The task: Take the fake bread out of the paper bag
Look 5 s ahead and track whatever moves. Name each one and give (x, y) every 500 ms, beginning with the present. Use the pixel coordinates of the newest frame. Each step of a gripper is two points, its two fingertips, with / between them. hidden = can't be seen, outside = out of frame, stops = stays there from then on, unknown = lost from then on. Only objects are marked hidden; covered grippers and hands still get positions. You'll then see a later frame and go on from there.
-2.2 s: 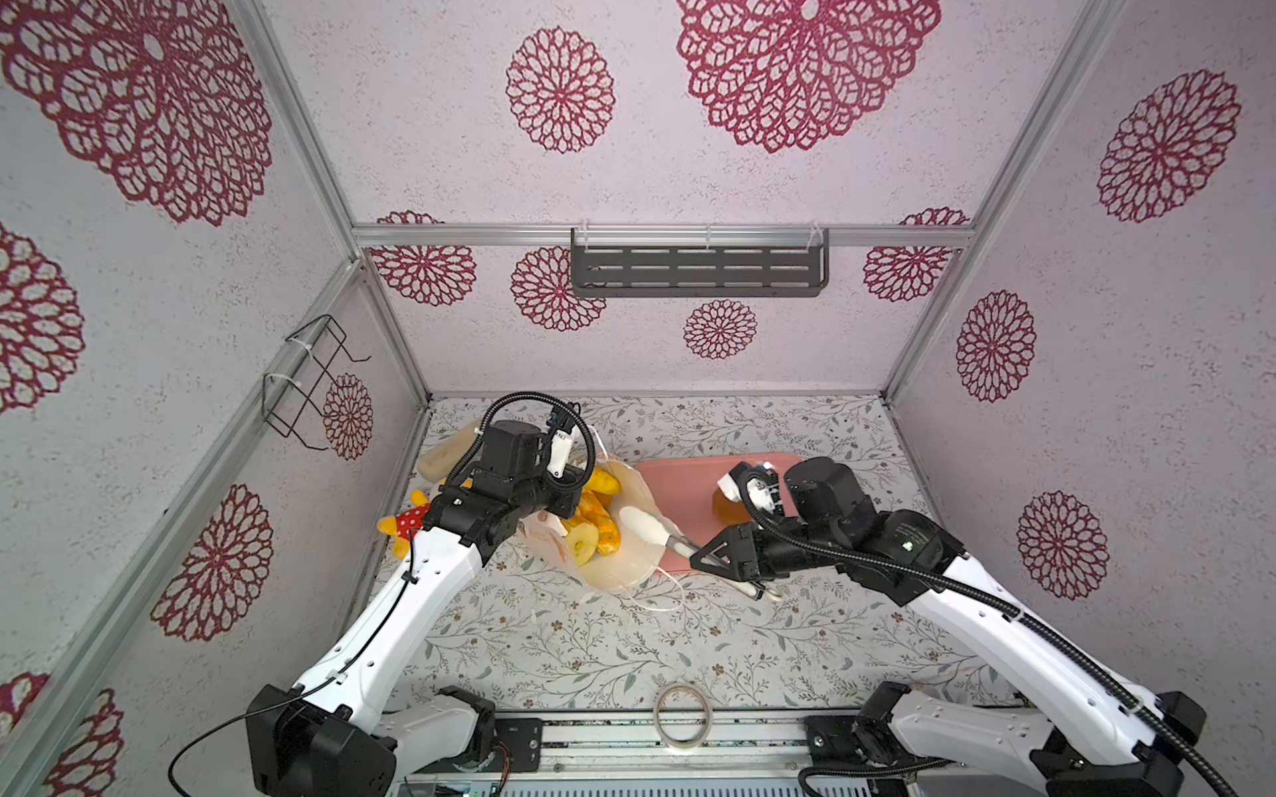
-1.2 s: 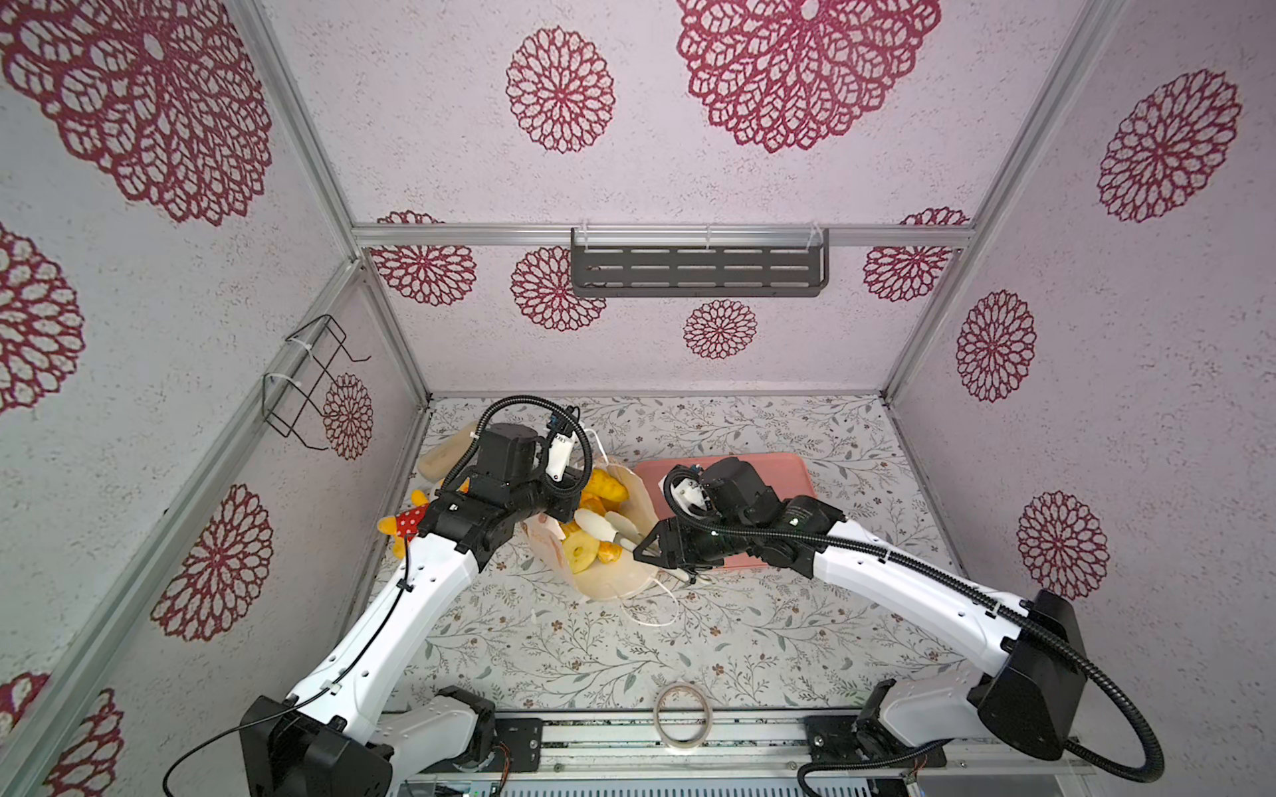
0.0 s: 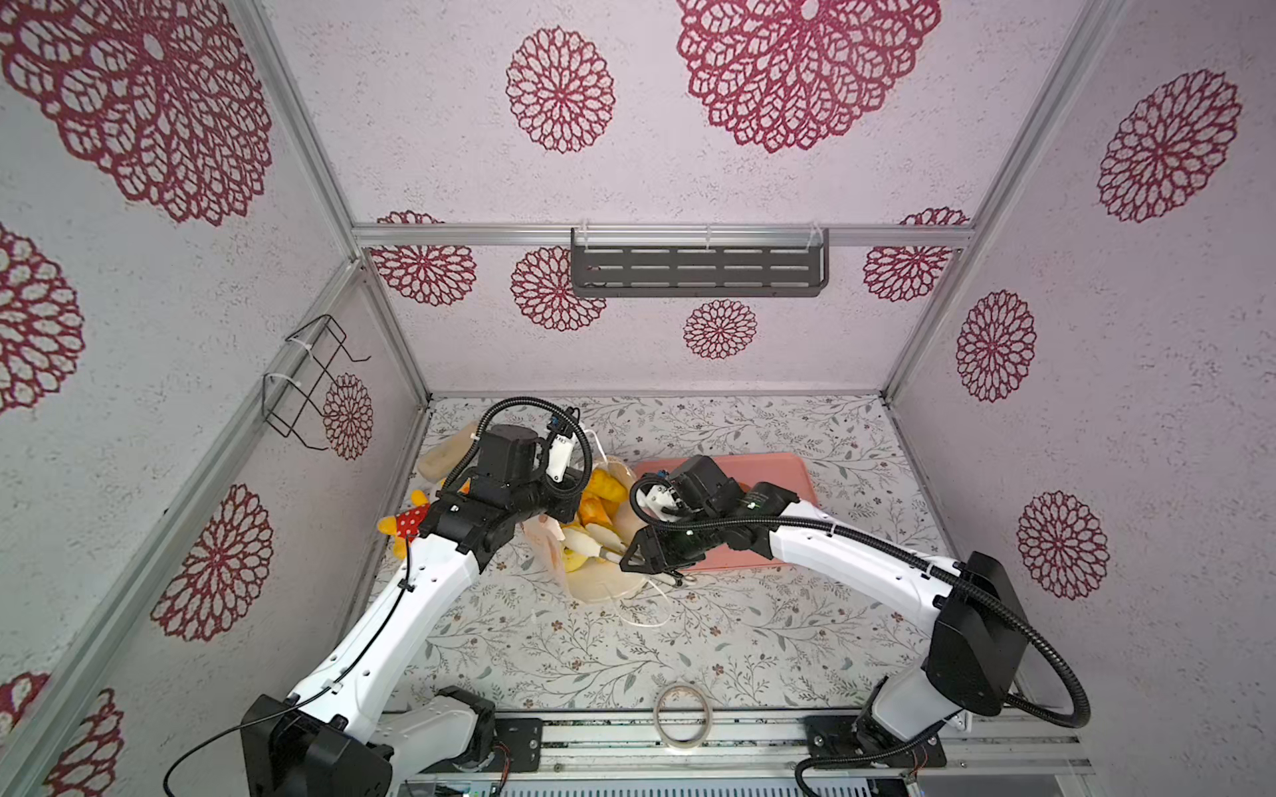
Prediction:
pale yellow donut: (574, 550) (574, 548) (594, 529) (688, 502) (788, 488) (789, 499) (774, 493) (775, 495) (775, 498) hidden hidden
white-tipped tongs: (622, 554) (626, 554) (663, 551) (743, 534) (819, 520) (821, 526) (810, 521) (803, 517) (797, 513) (724, 536) (660, 551)
robot's right gripper: (621, 563)/(638, 560) (629, 561)/(636, 559) (652, 556)/(659, 554) (750, 524)/(759, 525) (817, 525)/(826, 530) (813, 528)/(821, 533) (803, 521)/(813, 528) (798, 520)/(819, 533) (801, 520)/(823, 532) (719, 552)/(738, 548) (656, 567)/(677, 560)

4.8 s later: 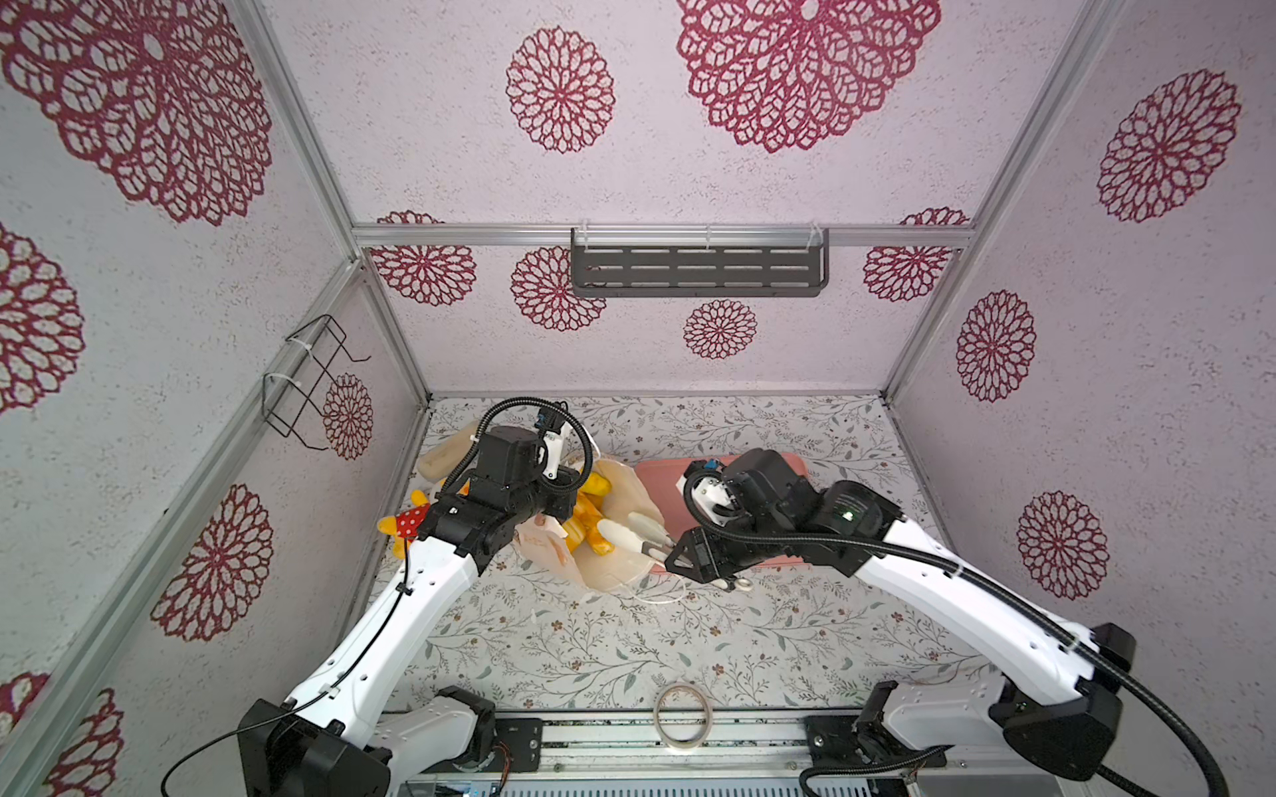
long twisted bread: (586, 522) (587, 521) (587, 518) (588, 519) (594, 522) (600, 525) (603, 523) (613, 522) stops
white-tipped tongs: (670, 554) (646, 550) (635, 553) (639, 552) (657, 554) (675, 555) (683, 553) (688, 541) (686, 533) (677, 535) (668, 538)
robot's right gripper: (666, 564)/(686, 557) (642, 557)/(663, 548) (633, 564)/(654, 554) (637, 562)/(650, 557) (647, 552)/(658, 547) (672, 565)/(682, 561) (675, 568)/(685, 564) (677, 542)/(687, 539) (679, 539)/(688, 536) (672, 552)/(692, 545) (665, 546)/(687, 535)

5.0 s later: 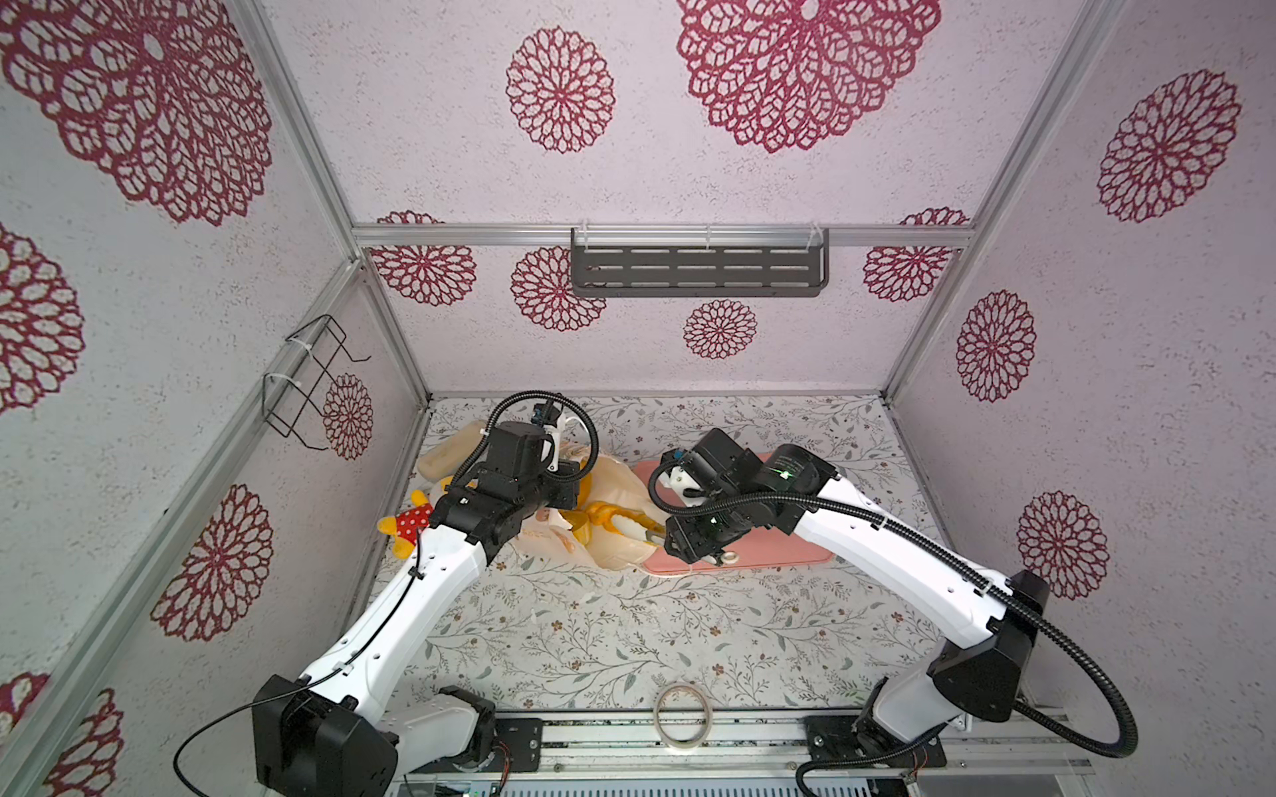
paper bag: (574, 510) (574, 510) (572, 510) (572, 510) (570, 506) (567, 499) (554, 497) stops
long twisted bread: (620, 518) (620, 518) (618, 518) (616, 518) (632, 521) (657, 529) (700, 481) (697, 481) (680, 496) (657, 504) (654, 508)
orange oval loaf: (572, 492) (572, 492) (572, 492) (570, 492) (565, 494) (558, 496) (545, 491) stops
white-tipped tongs: (668, 538) (674, 538) (678, 538) (674, 536) (697, 551) (733, 577) (762, 558) (740, 547) (706, 542) (681, 549) (677, 553)
robot's left gripper: (570, 470)/(573, 470) (570, 470)/(573, 470) (570, 470)/(573, 470) (571, 472)/(573, 472) (573, 472)/(575, 472) (565, 462)/(567, 462) (543, 460)/(545, 460) (530, 460)/(532, 460) stops
robot's right gripper: (665, 546)/(687, 535) (672, 545)/(693, 529) (674, 558)/(694, 537) (679, 551)/(689, 539) (675, 542)/(687, 531) (721, 579)/(735, 571) (755, 573)/(769, 571) (729, 536)/(743, 539) (698, 547)/(709, 552) (671, 556)/(683, 561) (681, 566)/(692, 571)

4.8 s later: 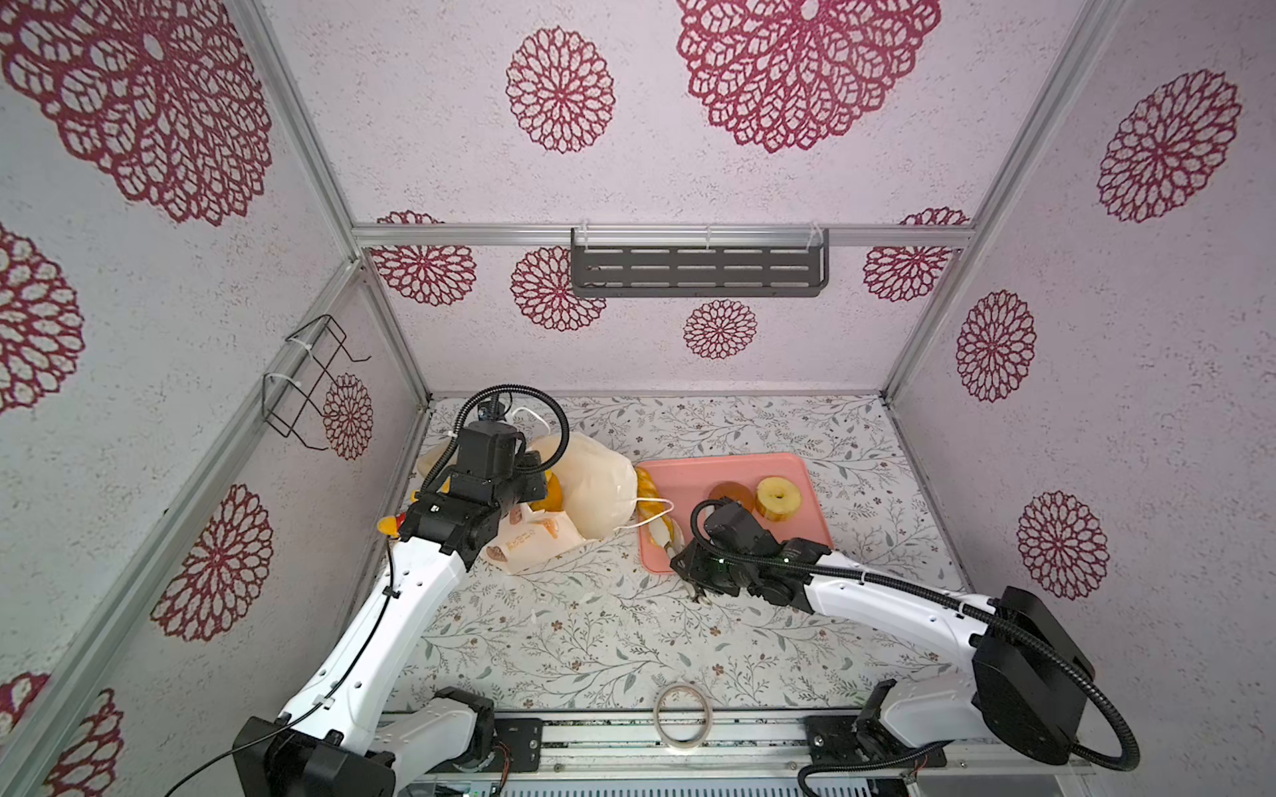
paper bag: (546, 500) (548, 501) (548, 502) (553, 508) (566, 522) (570, 536) stops
golden ring cake: hidden hidden hidden (564, 538) (570, 553) (572, 565) (574, 563) (573, 562) hidden hidden hidden
orange oval loaf: (542, 492) (544, 492) (544, 492) (552, 499) (570, 509) (582, 515) stops
white-tipped tongs: (676, 552) (679, 553) (676, 554) (700, 542) (701, 522) (653, 569) (642, 597) (641, 587) (627, 581) (612, 578) (603, 574)
robot's left gripper: (525, 464)/(528, 463) (528, 464)/(530, 464) (528, 464)/(530, 464) (534, 469)/(536, 468) (559, 477)/(561, 477) (576, 498)/(578, 498) stops
robot's right gripper: (672, 561)/(683, 566) (678, 563)/(689, 568) (667, 557)/(686, 567) (683, 554)/(703, 564) (713, 519)/(732, 521) (642, 594)/(660, 585) (637, 615)/(652, 606) (641, 599)/(655, 593) (617, 582)/(638, 572) (611, 584)/(637, 572) (595, 587)/(621, 574)

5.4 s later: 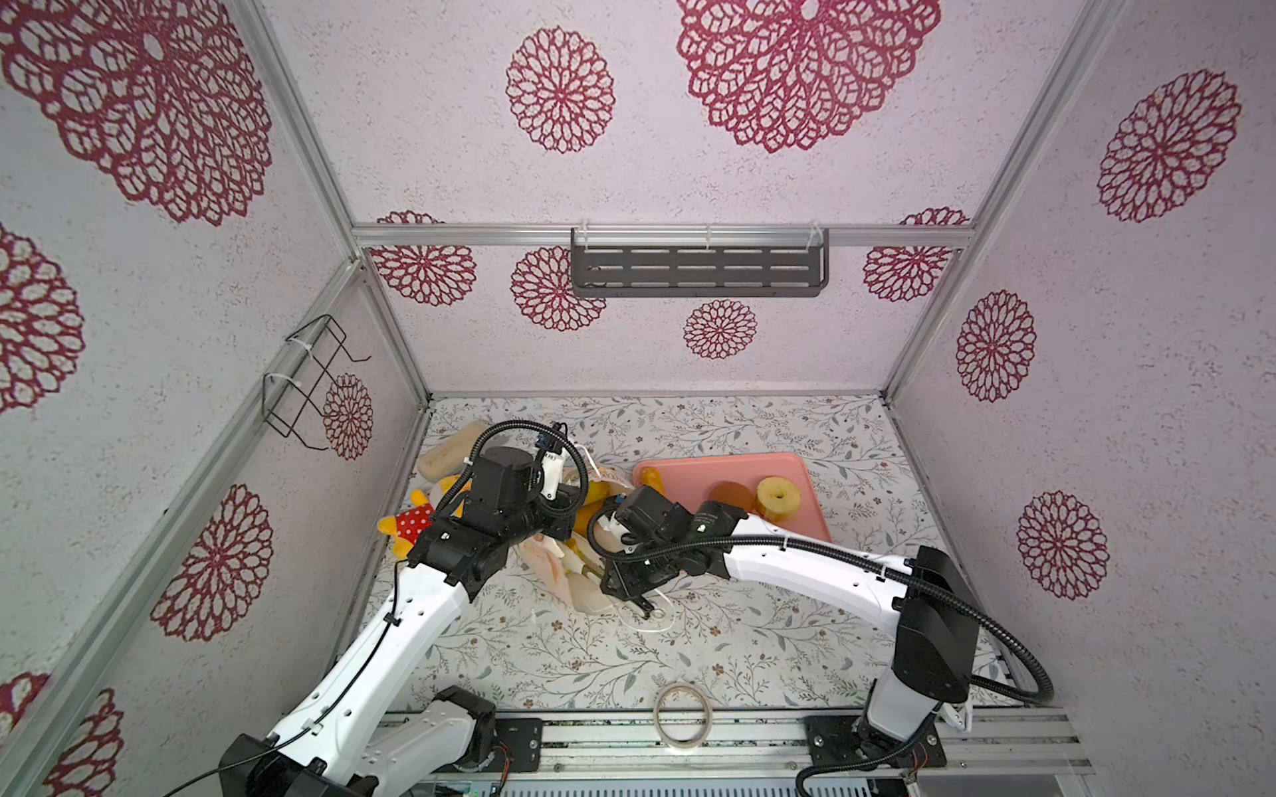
paper bag: (568, 538) (568, 534) (578, 518) (578, 516) (578, 513) (578, 511) (578, 508) (574, 515) (574, 528) (574, 543) (571, 552)
golden ring cake: hidden (572, 546) (596, 538) (642, 500) (699, 563) (756, 625) (813, 687) (869, 675) stops
orange oval loaf: (584, 512) (588, 506) (580, 500) (576, 498) (574, 495) (571, 491) (568, 488) (566, 493) (573, 505) (583, 518) (590, 522)
white-tipped tongs: (608, 572) (620, 558) (652, 558) (698, 530) (721, 541) (744, 553) (768, 564) (744, 543) (691, 567) (638, 590) (616, 584)
robot's right gripper: (602, 584)/(617, 578) (620, 566)/(634, 561) (655, 570)/(668, 565) (700, 543)/(713, 542) (736, 532)/(746, 531) (756, 570)/(765, 572) (760, 572)/(768, 575) (743, 548)/(750, 549) (677, 595)/(684, 592) (638, 596)/(646, 593) (615, 589)/(623, 586)

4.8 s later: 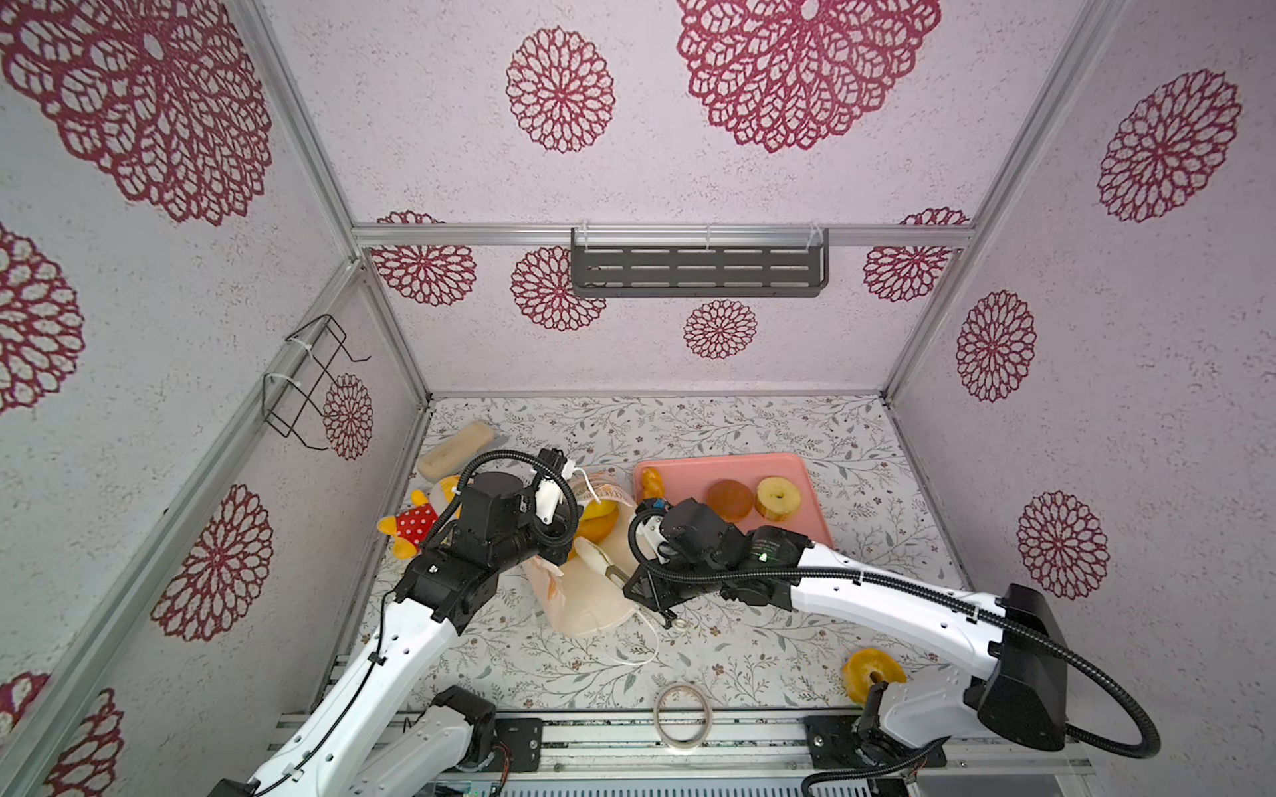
paper bag: (572, 552) (570, 552) (570, 549) (572, 545) (574, 541) (577, 536) (573, 534) (564, 529) (552, 504) (550, 506) (550, 518)
small croissant: hidden hidden hidden hidden hidden hidden hidden (610, 524) (672, 484) (699, 465) (676, 478)
orange oval loaf: (590, 522) (590, 522) (590, 520) (590, 519) (589, 518) (588, 517) (575, 511) (558, 504) hidden hidden (536, 490)
white-tipped tongs: (622, 584) (606, 584) (594, 578) (591, 575) (592, 575) (594, 574) (613, 578) (649, 577) (706, 546) (723, 513) (702, 516)
robot's left gripper: (581, 510)/(583, 511) (579, 510)/(581, 511) (578, 505)/(580, 505) (577, 504)/(580, 505) (578, 504)/(580, 504) (576, 504)/(579, 505) (567, 504)/(569, 505) (552, 494)/(554, 494) (542, 477)/(544, 477) (537, 478)/(540, 477) (534, 484)/(536, 484)
robot's right gripper: (623, 590)/(631, 587) (599, 588)/(607, 585) (583, 584)/(600, 581) (578, 570)/(592, 574) (568, 559)/(580, 568) (572, 561)/(577, 565) (612, 576)/(616, 579) (646, 587)/(652, 589) (706, 552)/(711, 555) (722, 527)/(726, 531) (702, 519)/(707, 523)

